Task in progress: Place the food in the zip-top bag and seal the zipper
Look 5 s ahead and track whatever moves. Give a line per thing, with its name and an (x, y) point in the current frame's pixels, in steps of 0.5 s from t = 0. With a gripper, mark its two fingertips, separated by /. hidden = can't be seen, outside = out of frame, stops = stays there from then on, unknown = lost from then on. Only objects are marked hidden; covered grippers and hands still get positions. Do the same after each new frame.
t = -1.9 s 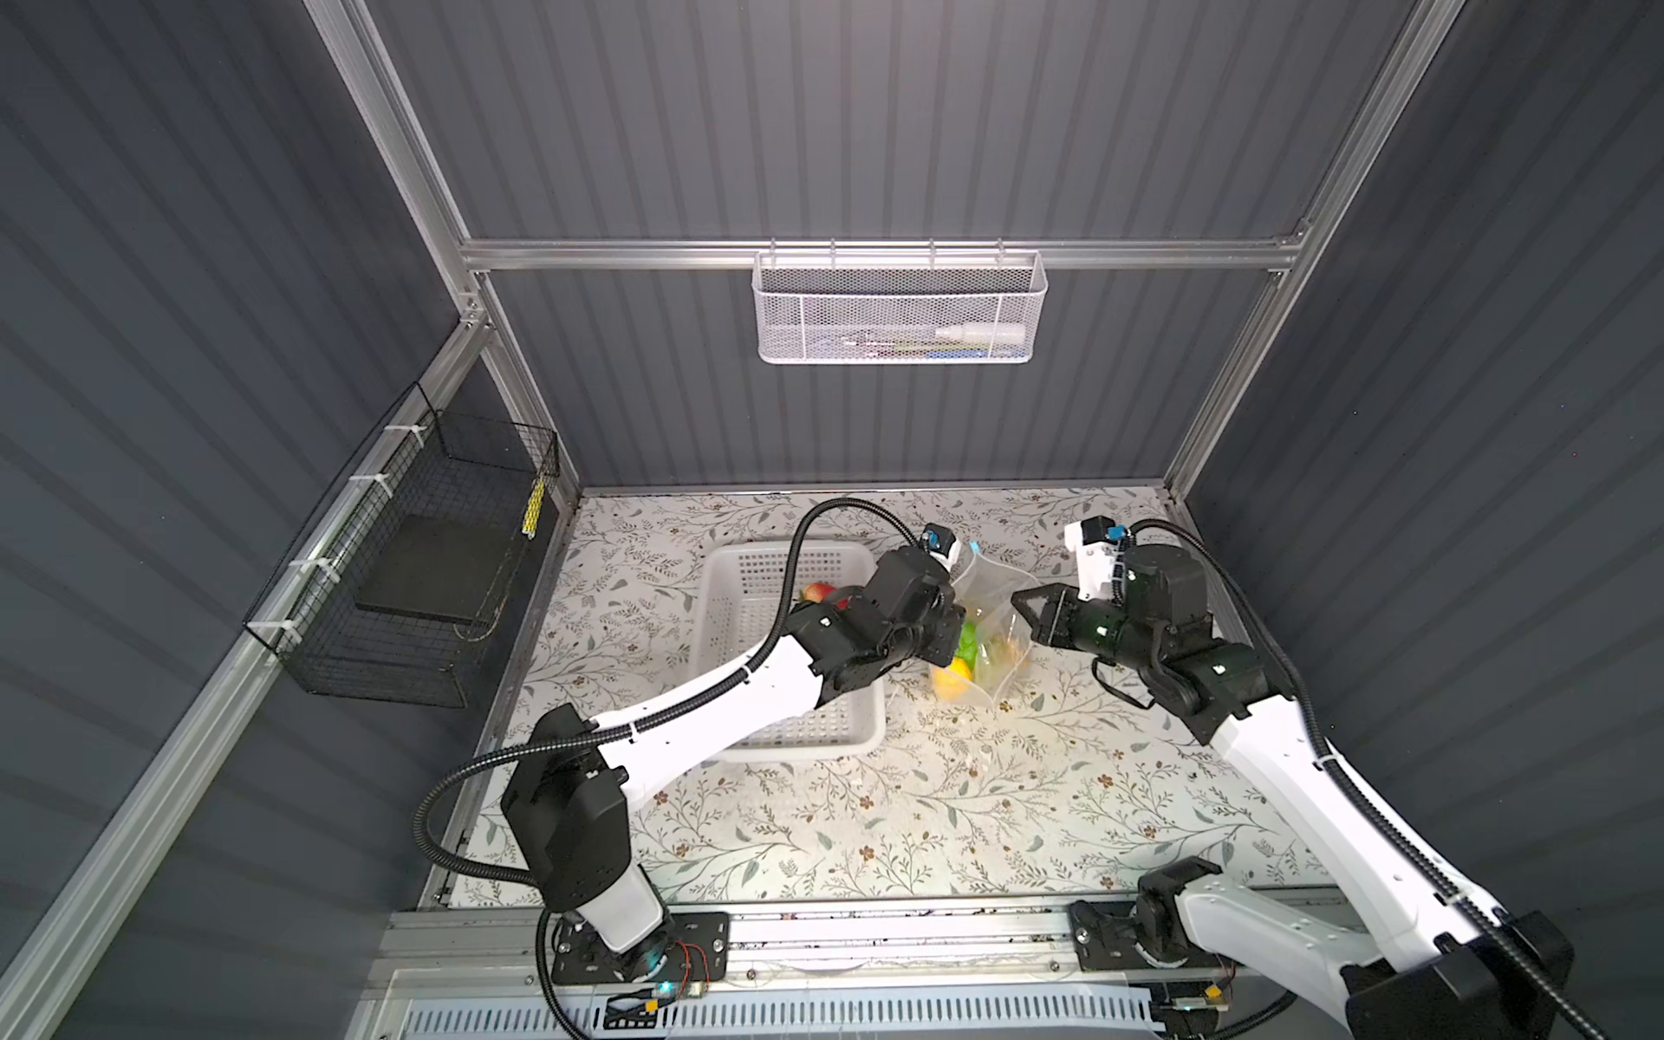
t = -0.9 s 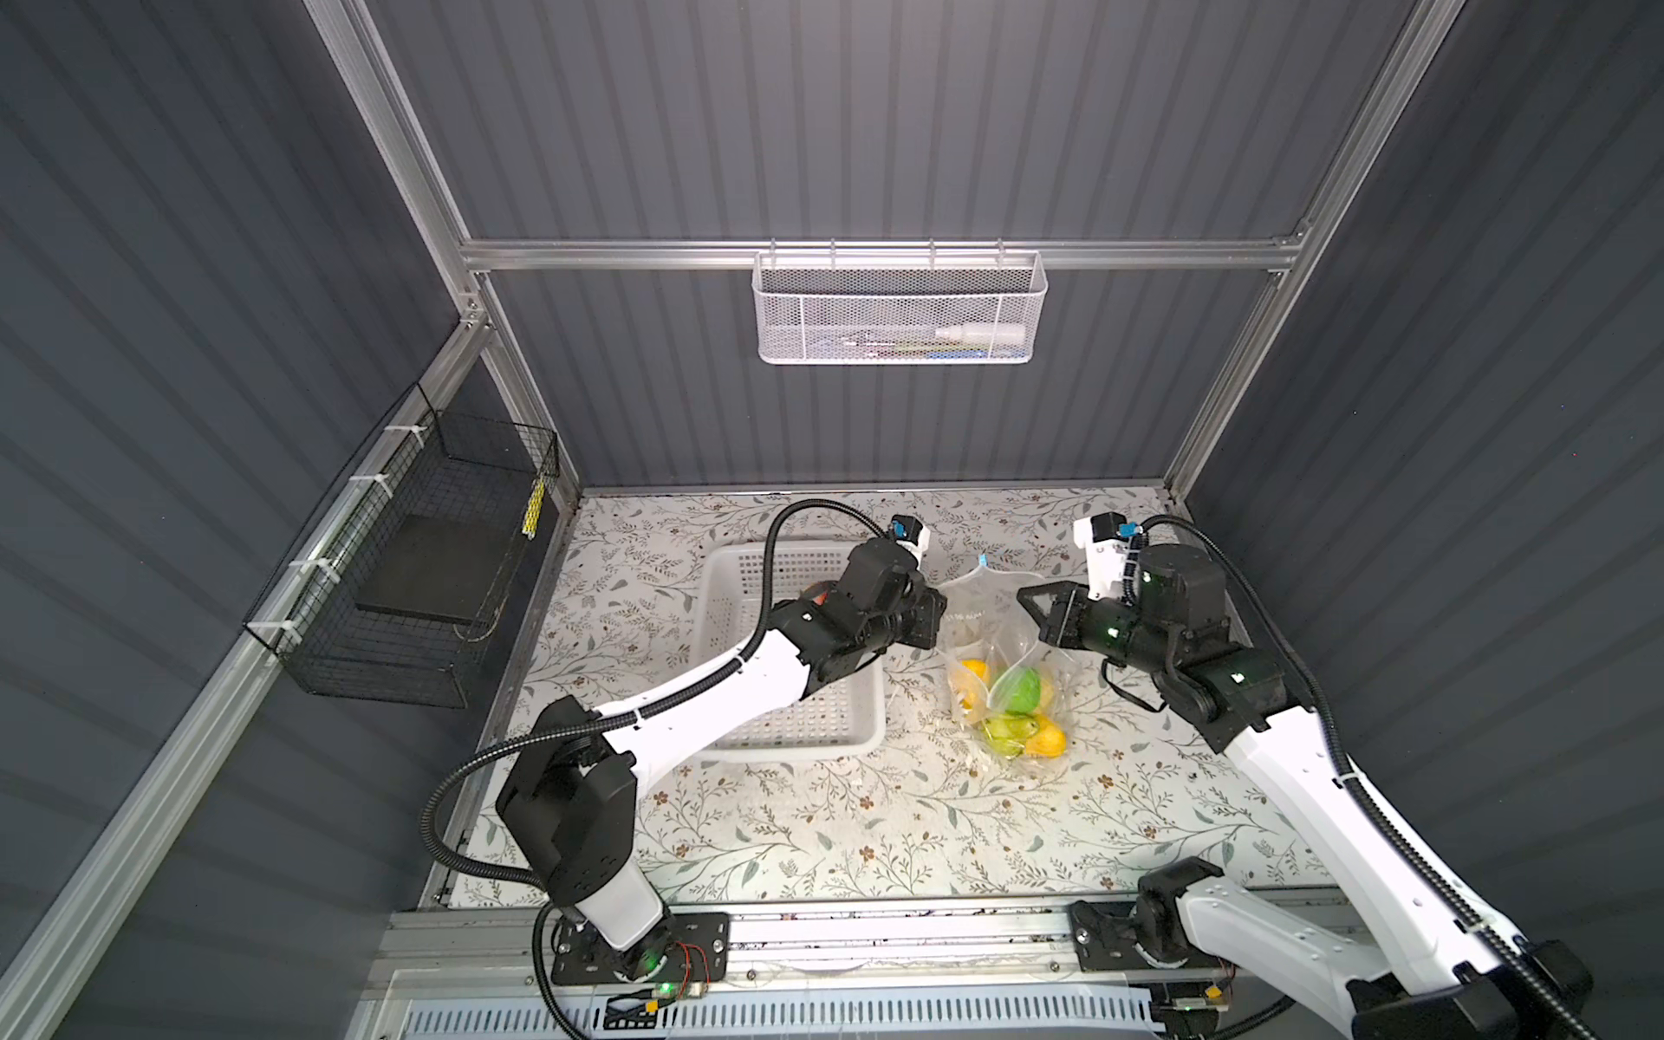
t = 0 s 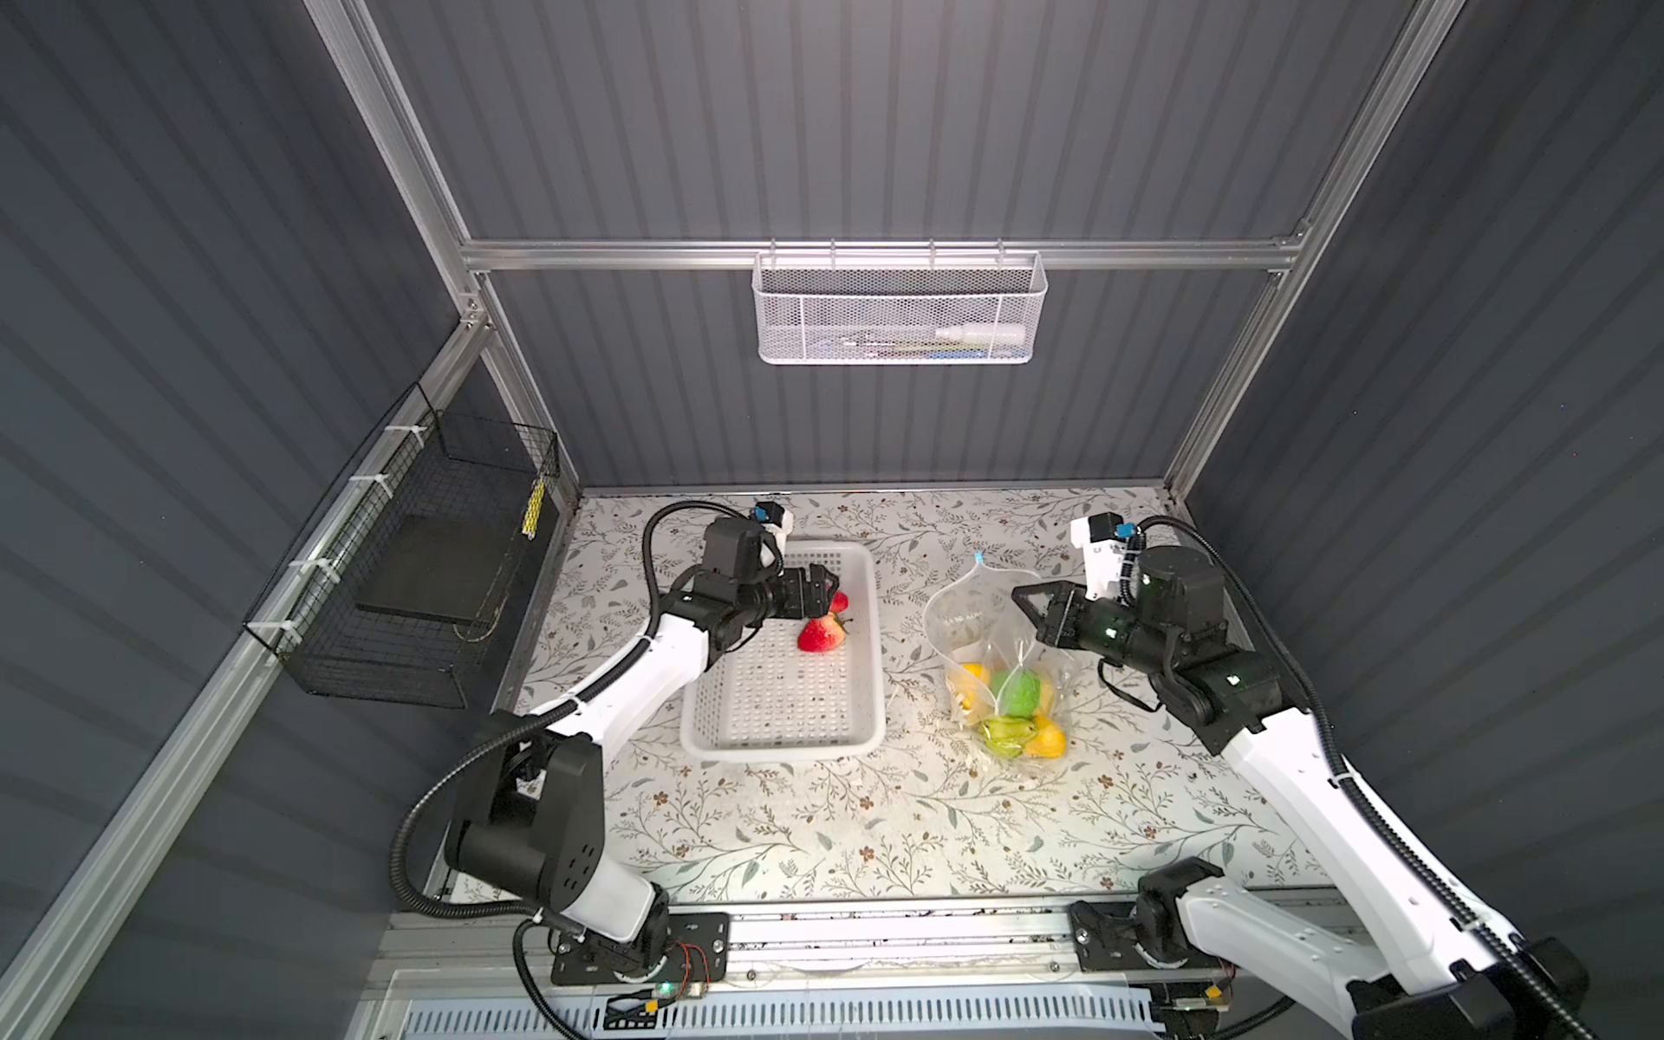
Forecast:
red toy strawberry: (819, 634) (819, 634) (828, 639) (835, 643) (831, 645) (828, 643) (848, 596) (930, 589) (978, 605) (991, 627) (979, 654)
robot's left gripper: (787, 582)/(838, 583) (798, 617)/(844, 621) (809, 624)/(853, 628) (812, 639)/(858, 647) (814, 627)/(856, 635) (818, 631)/(849, 638) (826, 587)/(860, 593) (919, 576)/(949, 589) (978, 593)/(1008, 611) (972, 609)/(1005, 627) (965, 619)/(1005, 642)

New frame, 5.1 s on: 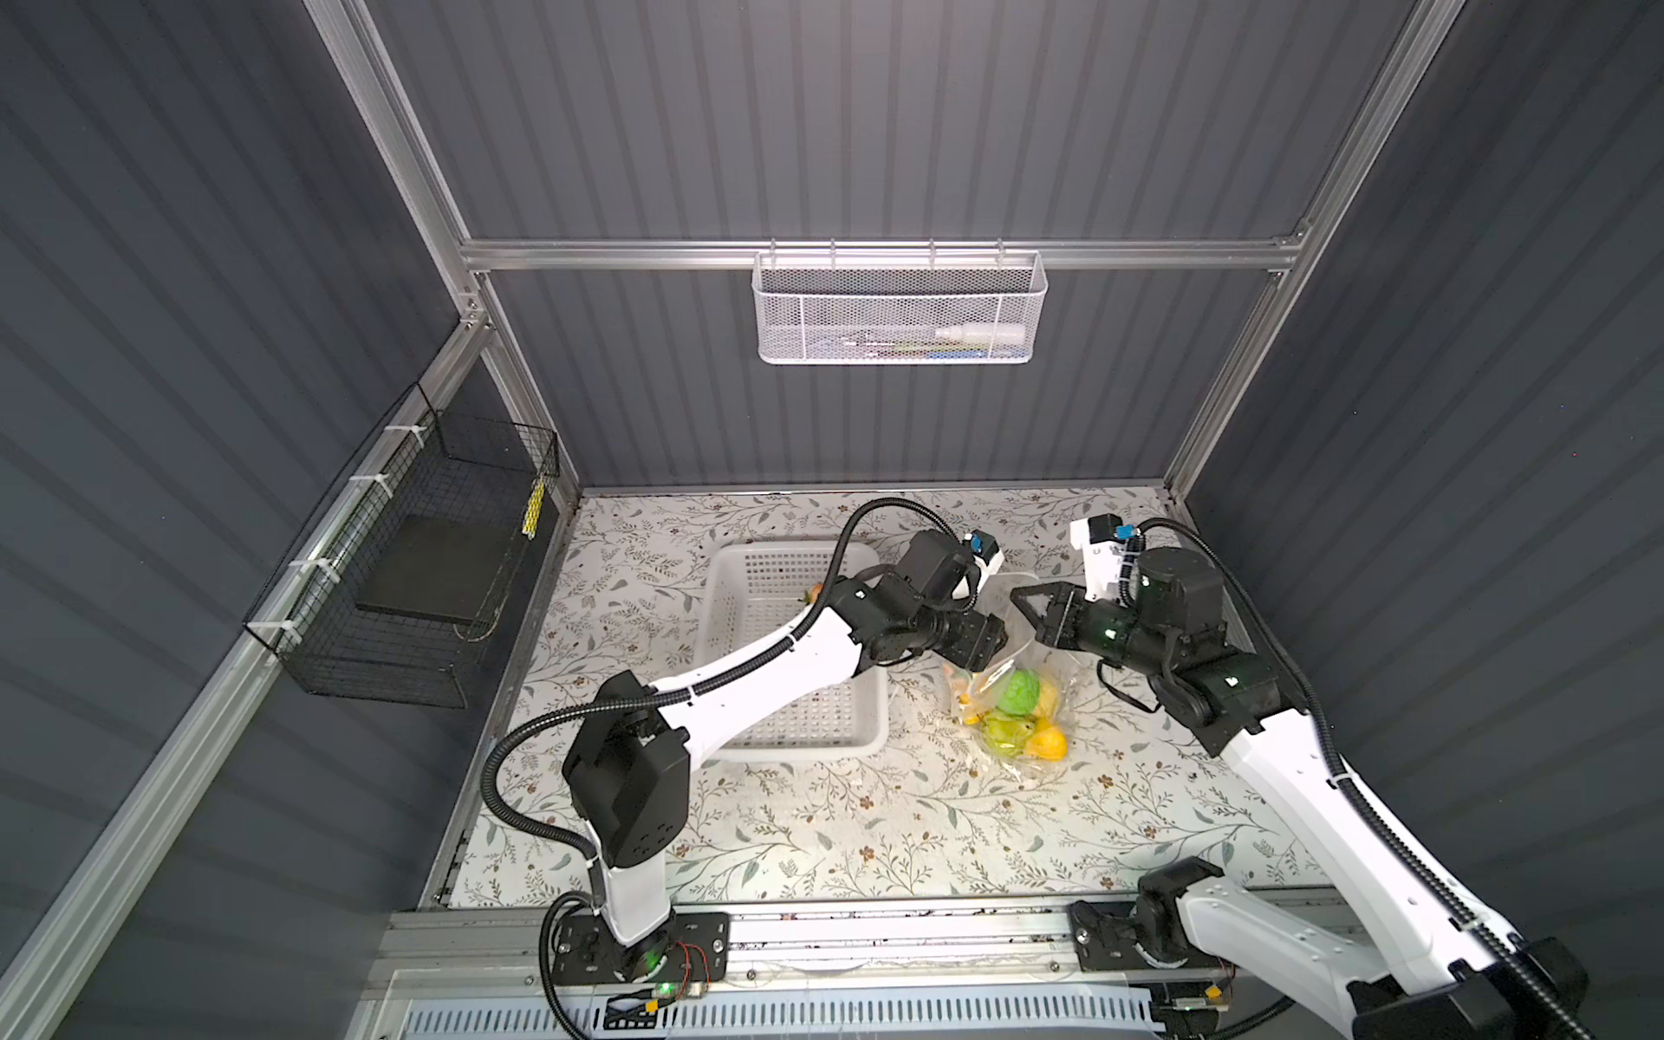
robot's left gripper: (964, 619)/(1005, 642) (954, 591)/(1004, 619) (844, 565)/(907, 572) (790, 568)/(848, 568) (811, 578)/(861, 585) (821, 578)/(867, 589) (821, 615)/(865, 623) (814, 597)/(860, 607) (824, 608)/(866, 621) (827, 611)/(856, 621) (823, 588)/(854, 596)

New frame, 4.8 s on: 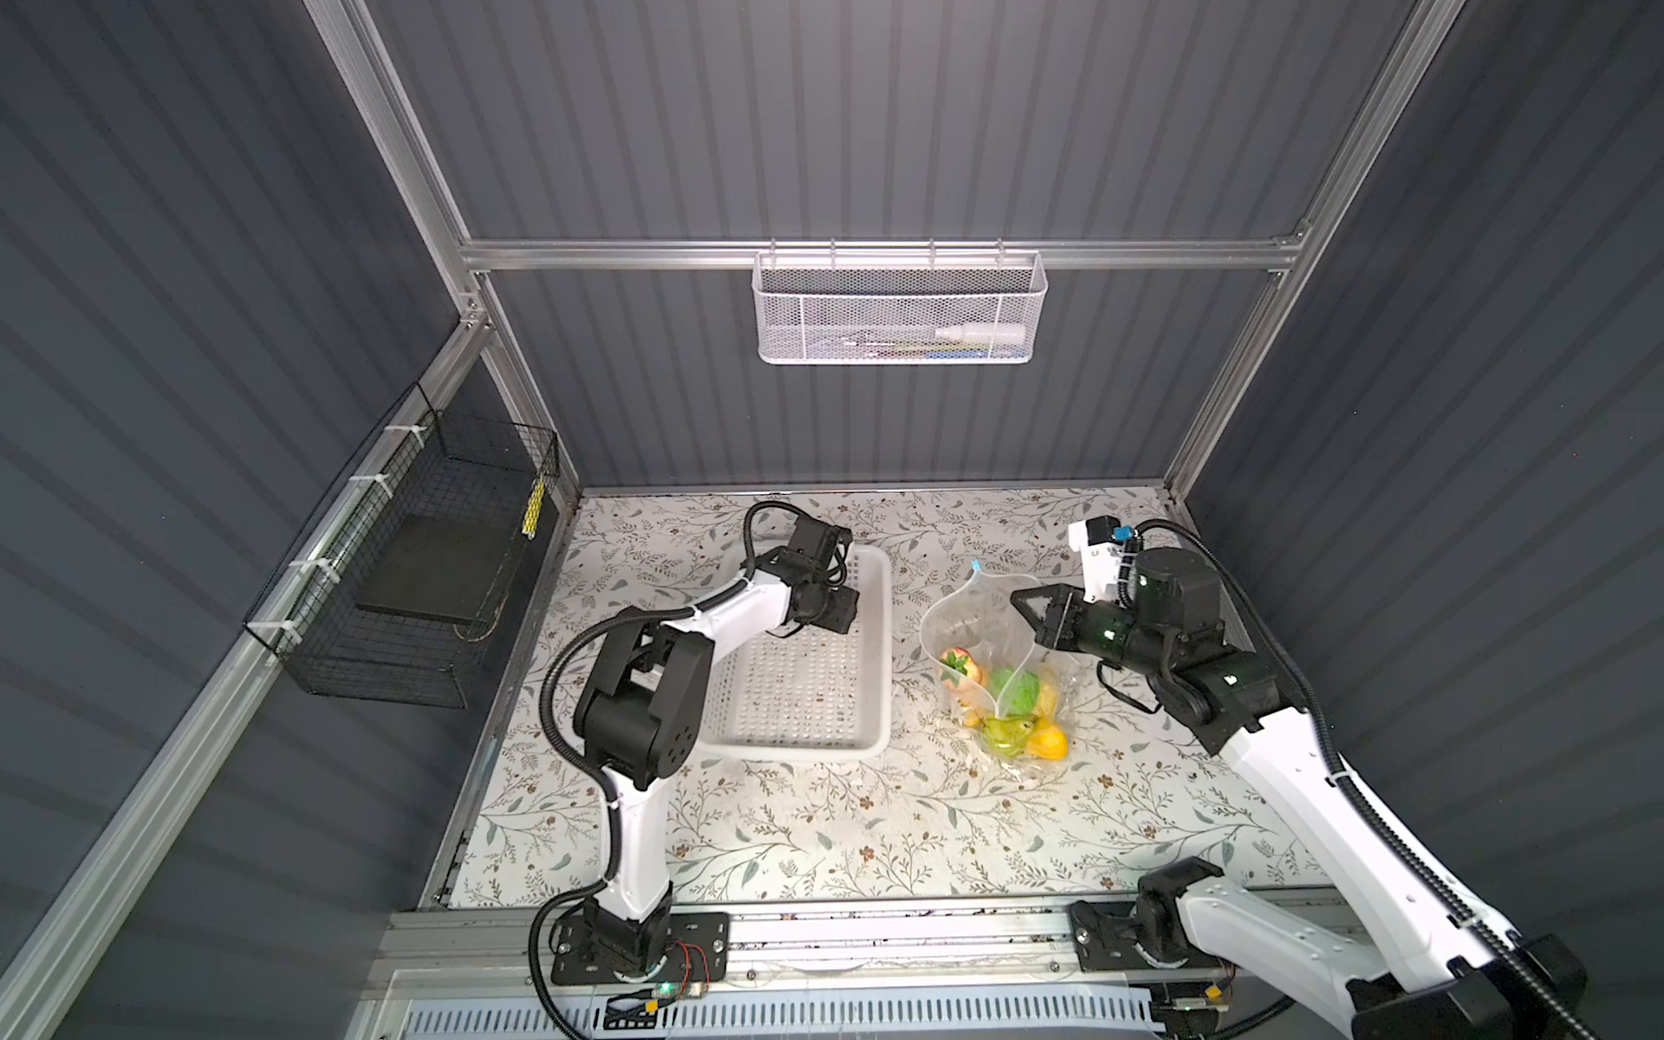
white plastic basket: (796, 650) (796, 650) (796, 650) (796, 650) (796, 650) (796, 650) (796, 650) (796, 650) (796, 650) (757, 647) (726, 642)
red-yellow toy apple: hidden (884, 554) (936, 561) (992, 600) (990, 610) (981, 628) (968, 651) stops
robot's left gripper: (825, 605)/(854, 615) (850, 563)/(882, 572) (923, 564)/(953, 581) (976, 599)/(1006, 620) (967, 610)/(1000, 630) (969, 608)/(1013, 634) (932, 572)/(991, 602) (823, 598)/(885, 606) (847, 629)/(902, 640) (798, 625)/(852, 633) (785, 593)/(844, 598)

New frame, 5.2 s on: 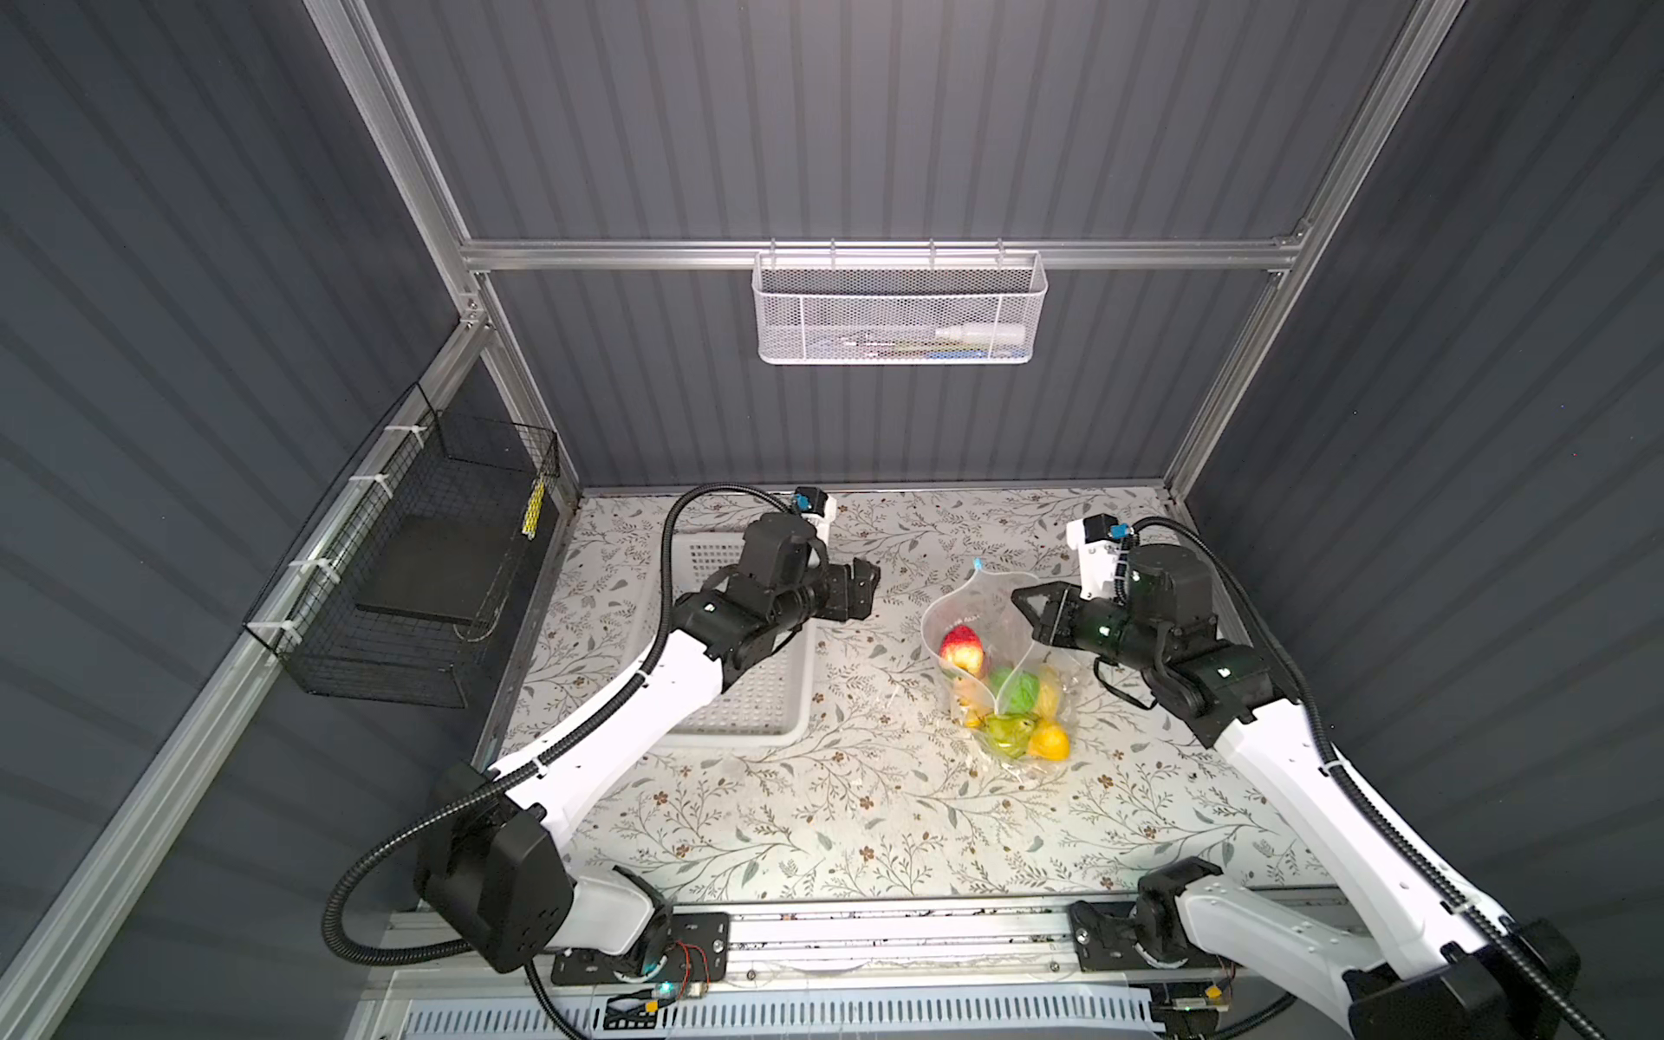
clear zip-top bag: (998, 663) (1001, 663) (1001, 663) (1001, 663) (994, 651) (952, 618) (937, 611) (928, 611) (923, 611) (935, 628) (931, 646)
red toy strawberry: hidden hidden hidden hidden hidden (923, 660) (938, 663) (930, 665) (919, 661) (962, 665) (945, 678)
green toy fruit: (1019, 692) (1019, 692) (1019, 692) (1019, 692) (1010, 682) (929, 645) (923, 637) (918, 634) (922, 630) (957, 641) (938, 659)
robot's left gripper: (823, 568)/(879, 575) (907, 606)/(948, 617) (923, 597)/(965, 610) (932, 610)/(964, 621) (954, 609)/(955, 609) (953, 563)/(954, 563) (944, 559)/(945, 559) (943, 557)/(944, 557) (935, 557)/(943, 557) (838, 507)/(890, 508) (864, 552)/(896, 573)
robot's right gripper: (1013, 594)/(1013, 594) (1010, 594)/(1010, 594) (1010, 594)/(1010, 594) (1010, 594)/(1010, 594) (999, 584)/(999, 584) (988, 589)/(988, 589) (957, 610)/(987, 593) (917, 621)/(955, 594) (942, 605)/(951, 600) (963, 586)/(964, 586) (965, 612)/(965, 612)

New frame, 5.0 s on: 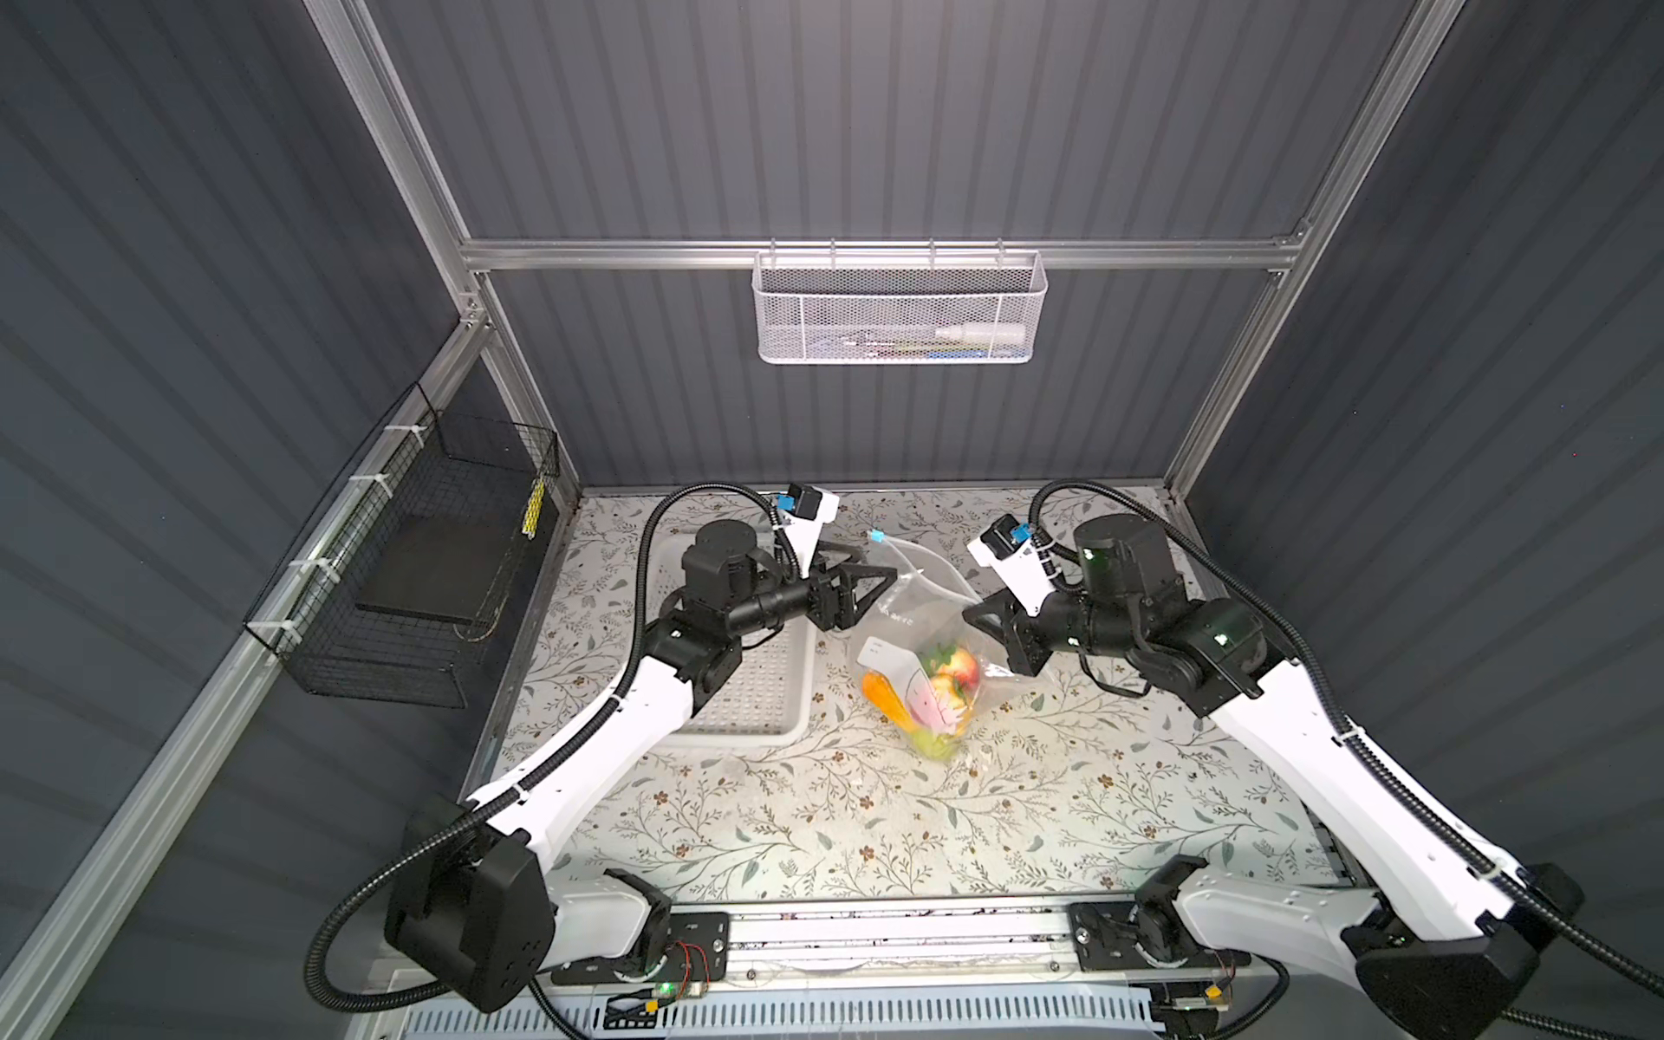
clear zip-top bag: (931, 647) (931, 650) (936, 650) (940, 656) (947, 668) stops
robot's left gripper: (865, 554)/(896, 575) (863, 557)/(888, 584) (888, 552)/(895, 566) (894, 568)/(894, 569) (911, 578)/(911, 579) (927, 594)/(927, 595) (926, 595)/(926, 595) (925, 593)/(925, 594) stops
robot's right gripper: (964, 613)/(964, 613) (961, 617)/(961, 617) (961, 617)/(961, 617) (962, 618)/(962, 618) (961, 589)/(983, 557) (909, 564)/(920, 545) (911, 580)/(919, 565) (914, 583)/(917, 577) (922, 587)/(924, 583) (931, 593)/(934, 589) (944, 601)/(946, 598)

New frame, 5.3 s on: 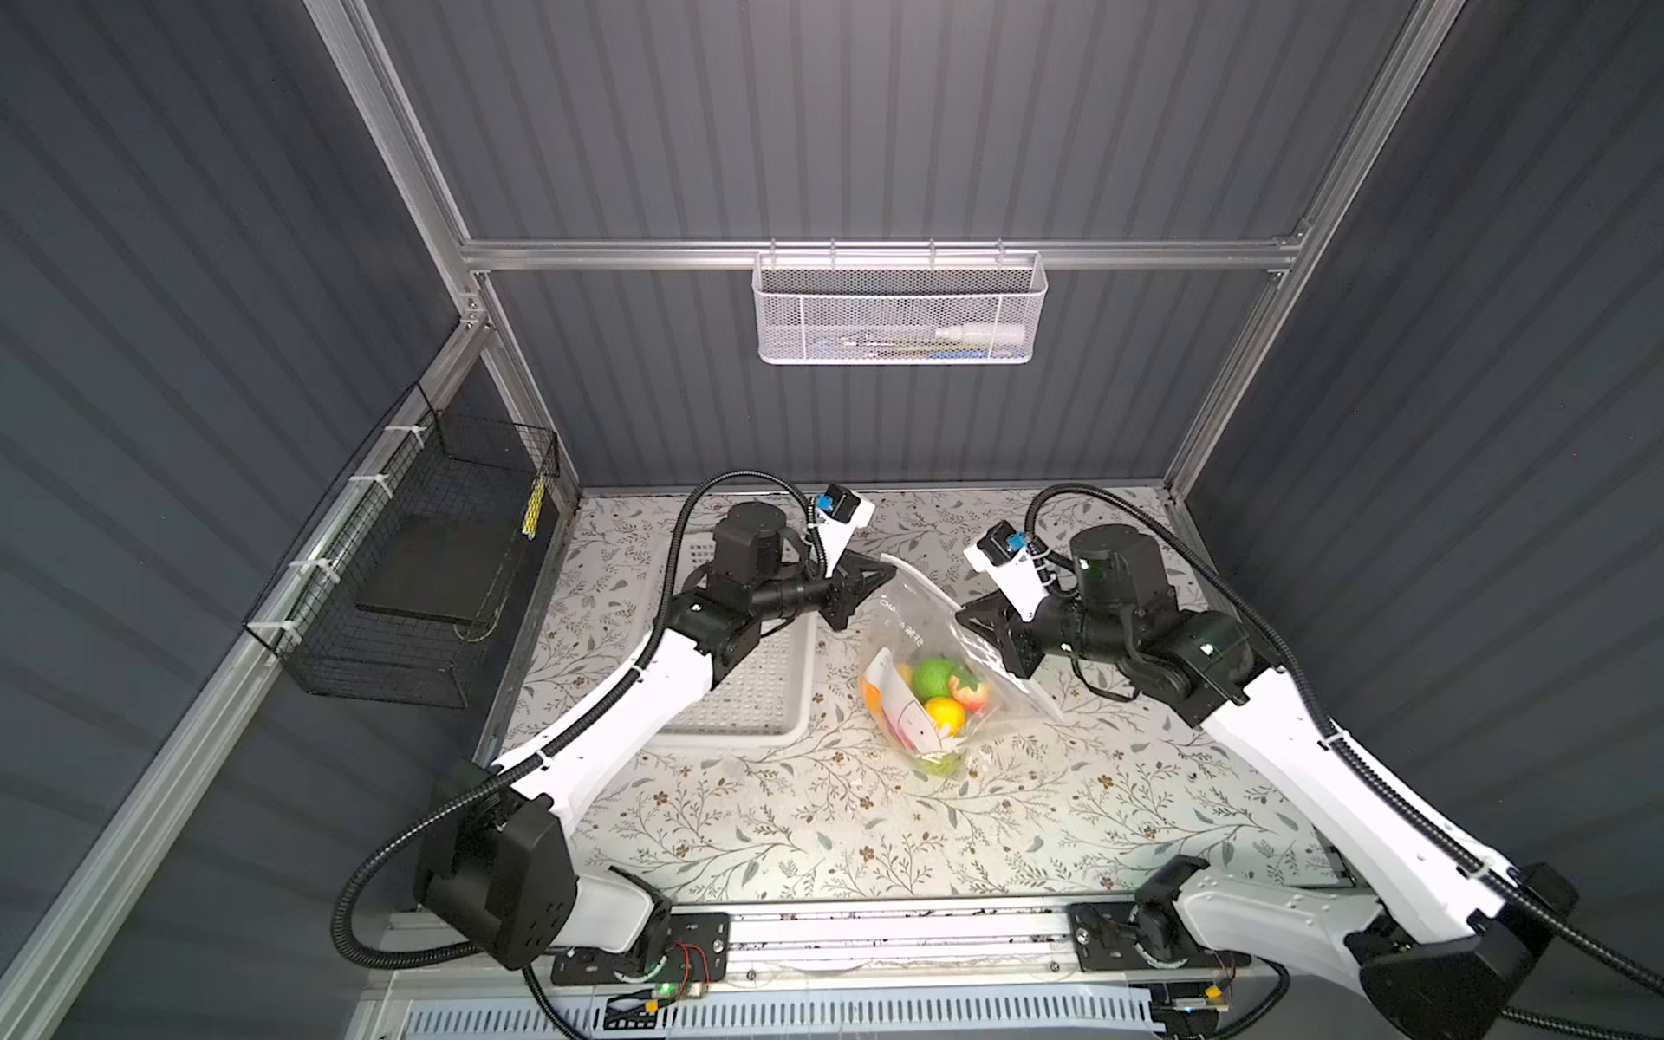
clear zip-top bag: (941, 671) (926, 660) (923, 656) (920, 653) (916, 648) (906, 638) (907, 641) (920, 660) (939, 695) (940, 683) (946, 658)
red toy strawberry: hidden hidden hidden hidden hidden hidden hidden (889, 721) (910, 758) (911, 740) (926, 686)
red-yellow toy apple: (972, 692) (964, 683) (960, 680) (957, 675) (953, 669) (943, 659) (943, 669) (957, 699) (979, 737) (987, 732) (996, 686)
green toy fruit: (936, 676) (929, 672) (928, 669) (926, 666) (924, 661) (915, 648) (916, 652) (927, 673) (946, 706) (959, 695) (967, 679)
robot's left gripper: (888, 567)/(889, 567) (865, 553)/(866, 554) (862, 554)/(863, 554) (862, 555)/(863, 555) (861, 555)/(862, 556) (837, 544)/(838, 544) (836, 548)/(837, 548) (863, 560)/(864, 560) (877, 616)/(878, 616) (813, 607)/(875, 611) (726, 590)/(797, 586)
robot's right gripper: (959, 615)/(962, 612) (987, 653)/(990, 650) (1008, 676)/(1012, 674) (1014, 678)/(1017, 676) (1012, 679)/(1022, 671) (982, 691)/(1027, 654) (971, 655)/(978, 651) (988, 645)/(988, 645) (1008, 685)/(1008, 685) (1015, 625)/(1015, 625) (1015, 582)/(1015, 582)

